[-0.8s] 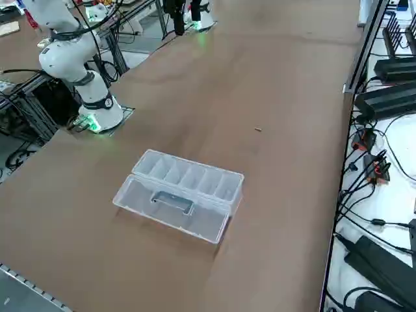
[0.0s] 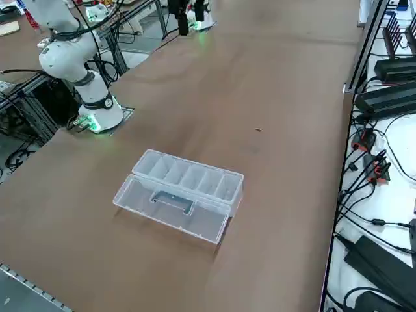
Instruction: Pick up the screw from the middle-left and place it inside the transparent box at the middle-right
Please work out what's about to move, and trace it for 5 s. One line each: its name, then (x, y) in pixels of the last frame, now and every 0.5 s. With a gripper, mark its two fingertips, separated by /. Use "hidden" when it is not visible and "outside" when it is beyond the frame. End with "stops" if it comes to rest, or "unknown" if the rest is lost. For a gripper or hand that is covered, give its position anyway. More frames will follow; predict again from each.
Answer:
gripper: (185, 35)/(201, 22) (233, 65)/(242, 50) (252, 97)/(260, 81) (255, 119)/(264, 105) (258, 127)/(266, 114) (256, 132)/(263, 121) (256, 134)/(262, 124) (257, 135)/(262, 126) (258, 134)/(262, 127) (260, 131)/(260, 130) (261, 130)/(261, 129)

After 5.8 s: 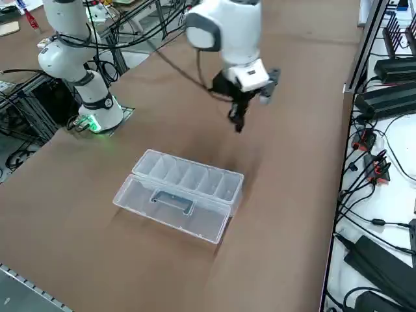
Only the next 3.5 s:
gripper: (239, 131)/(239, 129) (209, 163)/(210, 162) (200, 177)/(201, 175) (199, 178)/(199, 176) (195, 183)/(197, 173) (199, 178)/(205, 155) (209, 112)/(217, 91) (204, 62)/(216, 44)

